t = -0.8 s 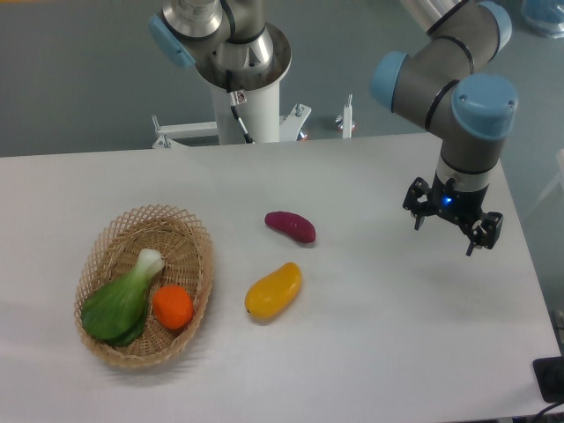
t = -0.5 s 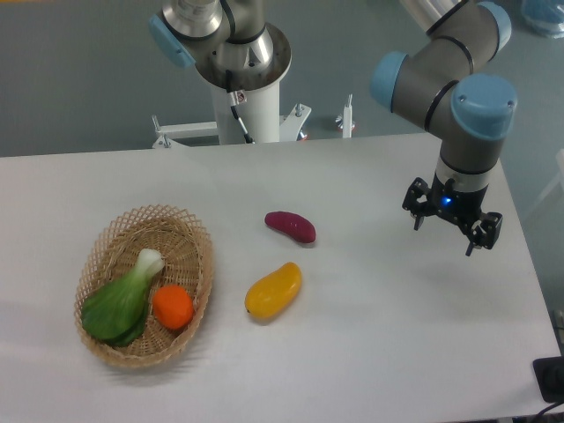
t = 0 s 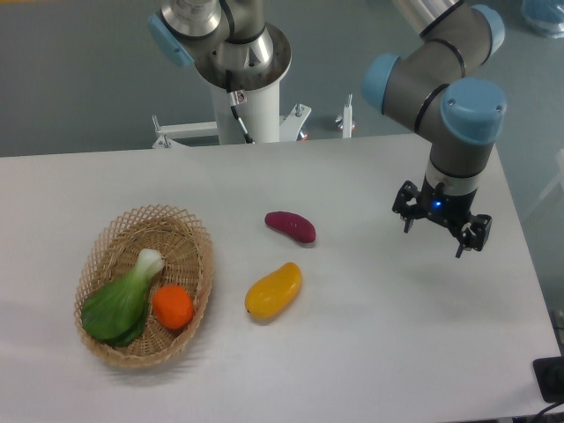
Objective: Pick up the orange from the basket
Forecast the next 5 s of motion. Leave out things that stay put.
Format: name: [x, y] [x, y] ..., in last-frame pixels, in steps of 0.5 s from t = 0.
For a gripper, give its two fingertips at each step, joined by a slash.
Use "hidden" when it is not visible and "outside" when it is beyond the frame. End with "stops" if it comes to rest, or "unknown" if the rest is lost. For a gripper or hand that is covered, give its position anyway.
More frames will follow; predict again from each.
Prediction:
orange: [173, 307] [173, 307] [173, 307] [173, 307] [173, 307] [173, 307] [171, 307] [169, 308] [169, 308] [176, 304] [223, 297]
gripper: [458, 251]/[411, 229] [435, 257]/[387, 237] [392, 270]/[344, 253] [322, 281]/[273, 268] [238, 289]/[186, 287] [199, 294]/[148, 292] [196, 293]/[146, 292] [192, 294]/[142, 294] [180, 299]/[153, 299] [186, 293]/[159, 294] [229, 287]/[201, 285]

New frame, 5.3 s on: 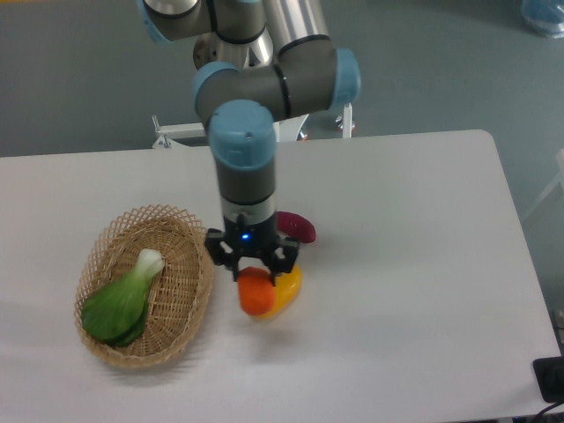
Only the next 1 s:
orange: [256, 292] [313, 276] [359, 263]
gripper: [271, 281]/[243, 278] [329, 267]/[301, 261] [376, 257]/[349, 248]

